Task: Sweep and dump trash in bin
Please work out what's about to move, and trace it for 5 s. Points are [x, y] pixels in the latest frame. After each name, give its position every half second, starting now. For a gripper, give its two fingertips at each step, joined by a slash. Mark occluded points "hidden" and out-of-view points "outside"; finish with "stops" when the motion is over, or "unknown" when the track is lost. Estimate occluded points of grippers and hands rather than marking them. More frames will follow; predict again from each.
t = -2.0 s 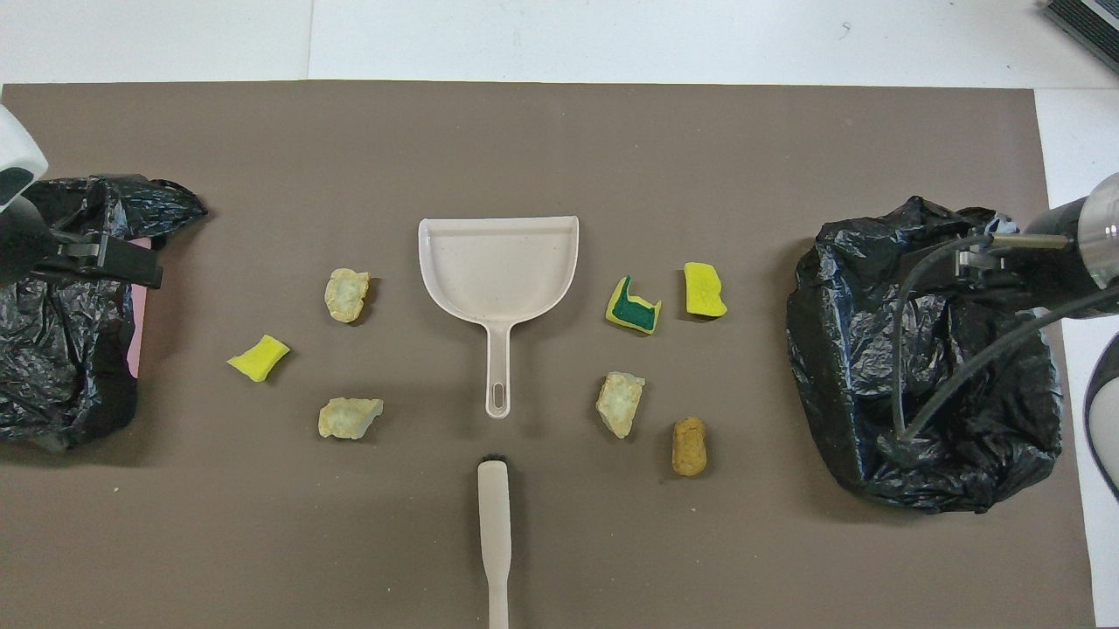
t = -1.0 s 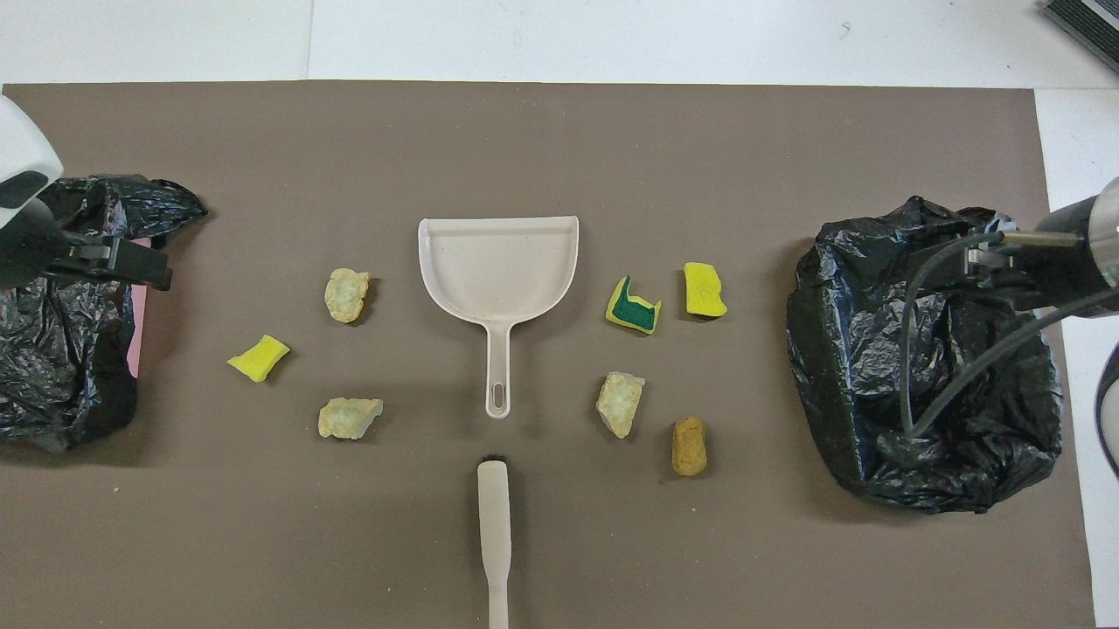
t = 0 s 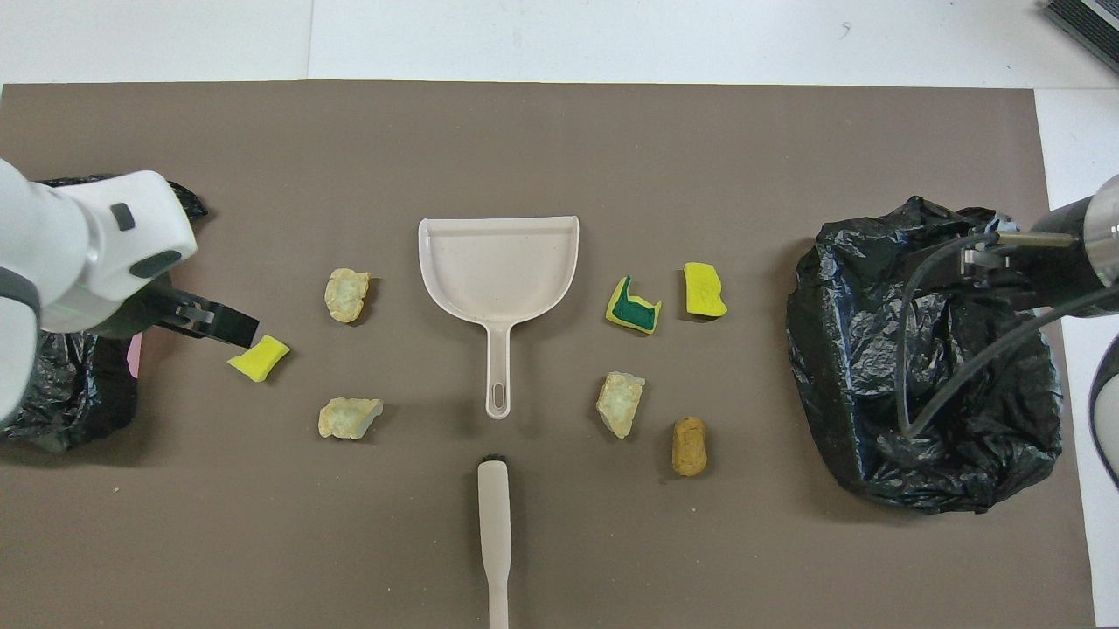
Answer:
beige dustpan: [498, 285] [498, 285] [498, 285] [498, 285] [498, 285] [498, 285] [498, 285] [498, 285] [495, 280] [487, 264] [485, 270]
beige hand brush: [497, 552] [497, 552] [497, 552] [497, 552] [497, 552] [497, 552] hidden [441, 535] [393, 527] [324, 467] [254, 409]
robot's left gripper: [248, 337]/[166, 314] [361, 454]/[290, 416] [474, 560]/[405, 528] [527, 608]/[460, 588] [539, 613]/[472, 605] [526, 611]/[481, 606] [499, 601]/[480, 600] [468, 575]/[449, 582] [424, 559]/[406, 571] [359, 505]/[340, 515] [258, 442]/[238, 448]
robot's right gripper: [1009, 297]/[909, 287] [882, 267]/[791, 266] [693, 281]/[615, 280] [569, 304]/[498, 305] [518, 331]/[453, 337] [528, 349]/[463, 355] [525, 369]/[468, 376] [524, 380]/[475, 385] [512, 382]/[490, 384] [514, 369]/[491, 373] [556, 350]/[536, 362]

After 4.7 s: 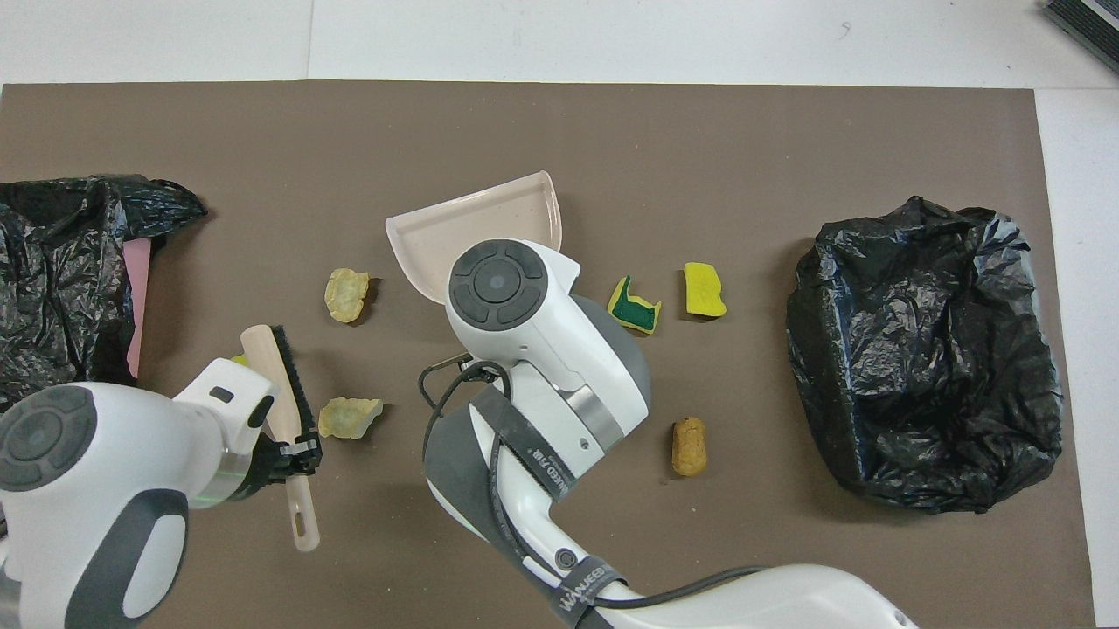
beige dustpan: [486, 257] [485, 280] [493, 304] [509, 325] [518, 338] stops
beige hand brush: [285, 428] [230, 393] [235, 387] [296, 391] [370, 397] [443, 411] [371, 345] [340, 316] [393, 345] [394, 372] [322, 409]
pale round pastry piece: [346, 294] [346, 294] [346, 294] [361, 287] [380, 281] [390, 281] [390, 281] [406, 295] [450, 327] [479, 351] [474, 356]
yellow sponge piece: [259, 358] [242, 363] [259, 373] [327, 373] [412, 374] [488, 387] [486, 379] [486, 379] [491, 391] [497, 405] [497, 407]
robot's left gripper: [311, 467]/[291, 474] [232, 423]/[213, 427] [226, 418]/[207, 420] [299, 437]/[281, 435] [359, 430]/[342, 425] [438, 453]/[421, 448] [349, 382]/[331, 378] [320, 343]/[302, 338] [392, 391]/[377, 383] [398, 408]/[381, 405] [324, 437]/[303, 439]
robot's right gripper: [532, 358]/[510, 365] [567, 343]/[550, 360] [599, 324]/[590, 345] [626, 325]/[624, 347] stops

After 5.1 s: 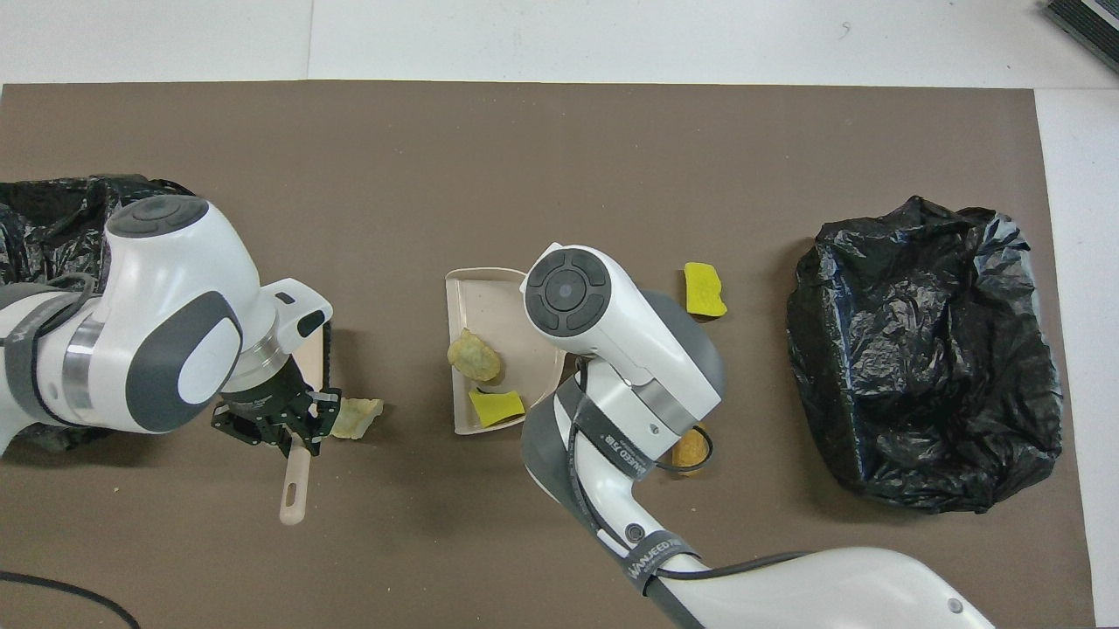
beige dustpan: [514, 346] [512, 351] [512, 351] [512, 351] [512, 351] [528, 333] [622, 294] [778, 257] [919, 276] [954, 324] [970, 352]
beige hand brush: [310, 416] [270, 462] [340, 458] [459, 477] [455, 470] [433, 485] [457, 508] [481, 524] [498, 529] stops
pale round pastry piece: [474, 356] [472, 363] [472, 363] [500, 328] [504, 320] [520, 299] [616, 256] [767, 217] [915, 244] [956, 294] [952, 303]
yellow sponge piece: [497, 407] [498, 414] [498, 414] [530, 370] [536, 359] [551, 340] [648, 301] [798, 269] [938, 298] [967, 343] [953, 349]
pale oblong pastry piece: [350, 418] [350, 418] [379, 406] [484, 386] [505, 380] [518, 360] [612, 323] [759, 288] [895, 306] [921, 341] [879, 333]
robot's left gripper: [311, 446]/[290, 449] [281, 497]/[261, 502] [357, 490]/[339, 495] [478, 508]/[460, 512] [483, 505]/[465, 507] [443, 519]/[423, 524] [473, 548]/[453, 551] [496, 564]/[477, 567] [522, 540]/[457, 553] [455, 435]/[388, 456] [357, 332]/[286, 339]
robot's right gripper: [623, 319]/[626, 341] [619, 318]/[624, 339] [619, 318]/[624, 340] [619, 319]/[624, 340] [619, 318]/[624, 340] [629, 310]/[633, 331] [743, 266]/[746, 291] [938, 243]/[937, 271] [1092, 302]/[1087, 328] outside outside

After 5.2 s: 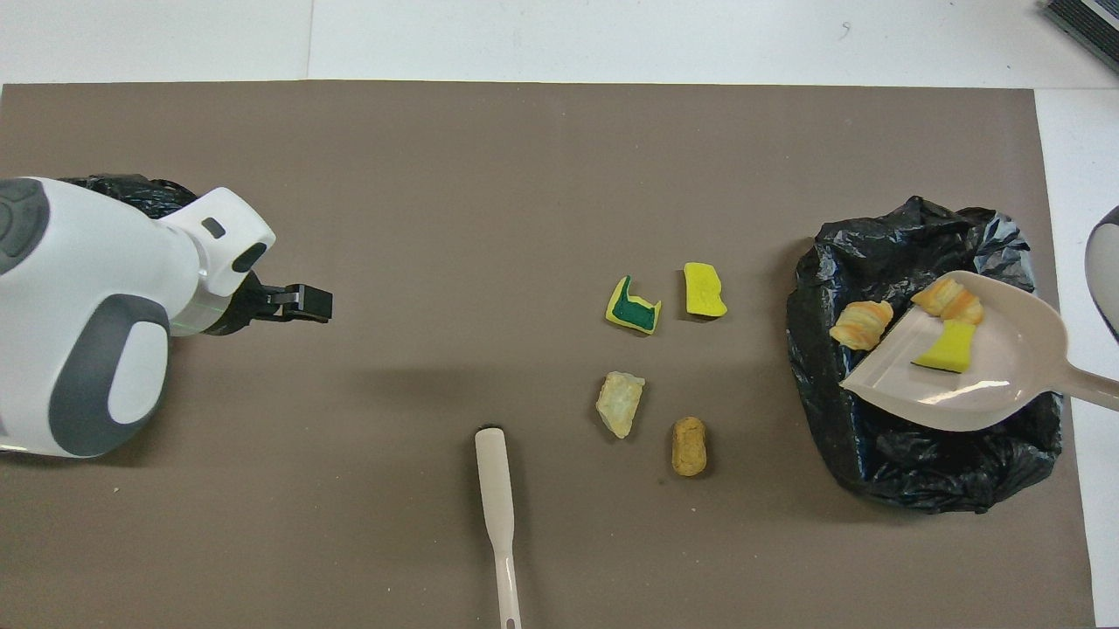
beige dustpan: [974, 358] [1000, 353] [1008, 350] [1027, 335] [1046, 310] [1023, 282] [903, 231] [747, 166] [637, 171] [531, 212] [484, 251]
pale round pastry piece: [948, 301] [903, 264] [902, 264] [902, 264] [902, 264] [902, 264] hidden hidden [902, 264] stops
yellow sponge piece: [946, 346] [961, 332] [968, 313] hidden hidden [928, 330] hidden hidden [928, 330] stops
pale oblong pastry piece: [860, 325] [871, 291] [871, 290] [871, 290] [871, 290] [871, 290] hidden hidden [871, 290] stops
robot's left gripper: [319, 311]/[246, 313] [201, 279]/[117, 277] [141, 283]/[46, 285] stops
robot's right gripper: outside outside outside outside outside outside [1078, 290]/[1054, 316] [858, 273]/[830, 291] [687, 289]/[660, 295] [546, 329]/[522, 331] [494, 352]/[472, 354]

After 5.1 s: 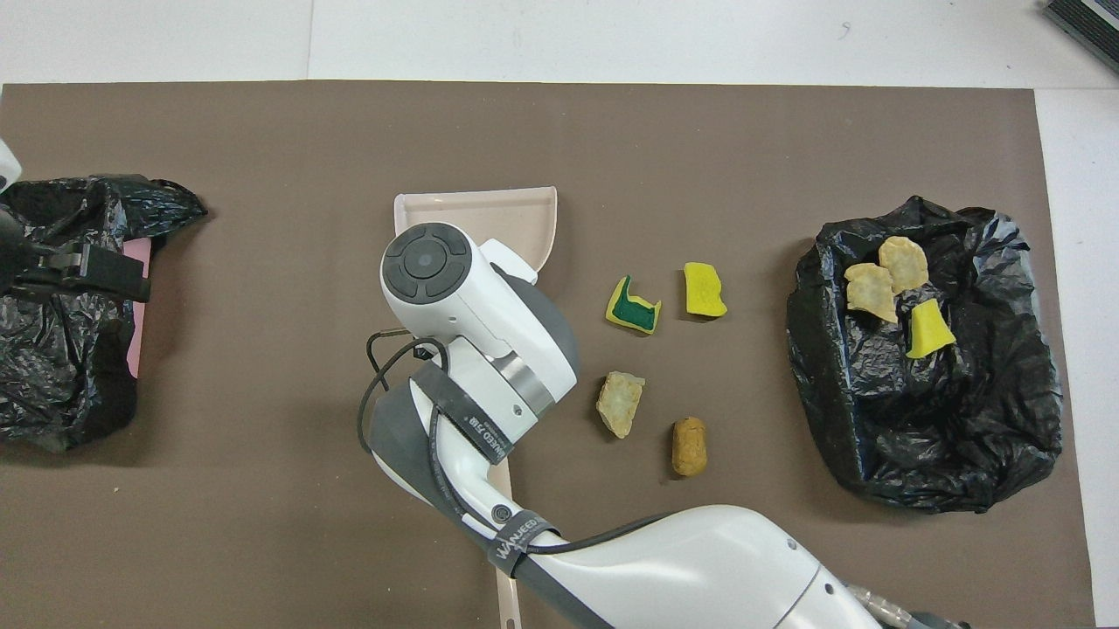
beige dustpan: [477, 257] [474, 259] [474, 259] [474, 259] [474, 259] [474, 259] [474, 259] [474, 259] [474, 259] [472, 256] [459, 241]
beige hand brush: [498, 522] [498, 522] [498, 522] [498, 522] hidden [498, 522] [498, 522] [498, 522] [498, 522] [515, 516] [611, 496]
robot's left gripper: [138, 289]/[42, 290] [138, 289]/[42, 290] [138, 289]/[42, 290] [136, 288]/[40, 290] [117, 287]/[14, 283] [223, 290]/[134, 270] [373, 305]/[293, 285] [463, 331]/[393, 321] [501, 348]/[437, 339] [489, 345]/[459, 343] [460, 324]/[437, 323]
robot's right gripper: [490, 356]/[468, 357] [486, 354]/[464, 356] [506, 342]/[455, 344] [535, 360]/[464, 362] [539, 479]/[465, 486] [544, 561]/[475, 572] [540, 580]/[472, 589] [535, 588]/[480, 595] [516, 595]/[498, 598] [517, 590]/[498, 591] [607, 572]/[588, 567]

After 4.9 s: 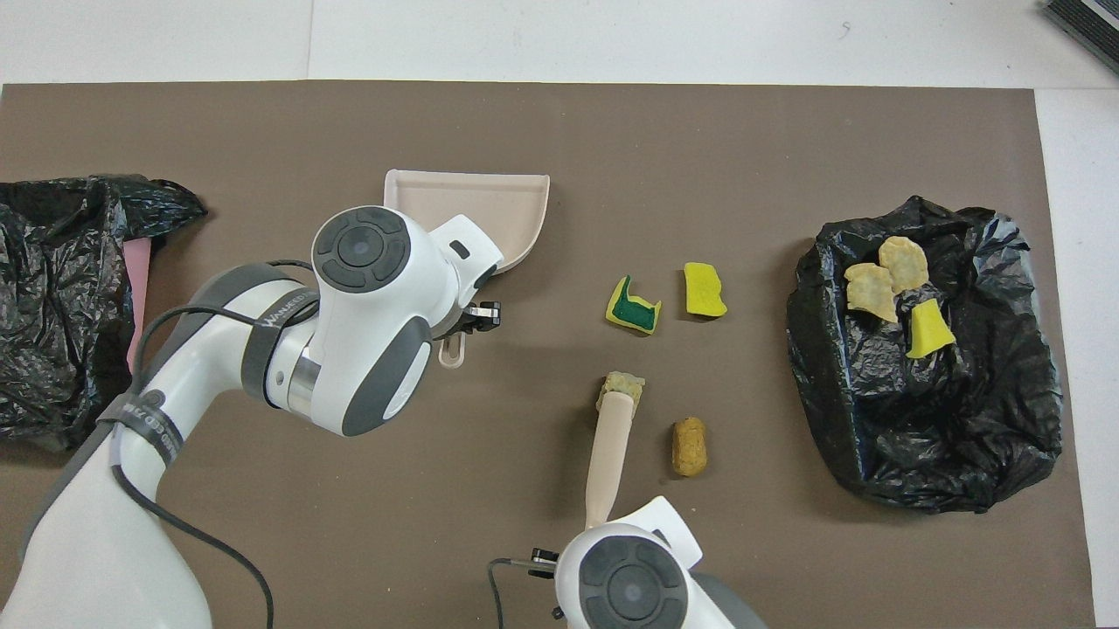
beige dustpan: [463, 238] [425, 265] [403, 289] [397, 324] [453, 387] [492, 412] [496, 411] [495, 400] [486, 373] [484, 351] [484, 351]
beige hand brush: [600, 496] [689, 494] [696, 488] [692, 477] [652, 437] [609, 427] [554, 461] [563, 421] [661, 331] hidden hidden
pale angular bread chunk: [619, 402] [619, 402] [619, 402] [619, 402] [615, 401] [571, 399] [494, 432] [489, 424] [491, 400] [491, 379] [493, 379]
brown nugget: [689, 446] [689, 446] [688, 445] [684, 440] [647, 404] [599, 392] [531, 409] [525, 398] [515, 366] [510, 343] [509, 341]
robot's left gripper: [467, 323]/[445, 323] [379, 351]/[358, 342] [286, 338]/[275, 319] [278, 347]/[276, 323] [341, 389]/[344, 366] [381, 408]/[385, 386] [384, 410]/[386, 387] [384, 408]/[386, 385] [383, 405]/[380, 382] [380, 392]/[374, 371] [383, 404]/[375, 383]
robot's right gripper: [594, 573]/[575, 569] [672, 562]/[653, 552] [688, 562]/[670, 552] [660, 536]/[645, 524] [619, 490]/[604, 479] [587, 488]/[571, 479] [546, 534]/[528, 531] [575, 489]/[556, 489] [673, 387]/[654, 386] [763, 348]/[744, 350] [732, 365]/[715, 368]

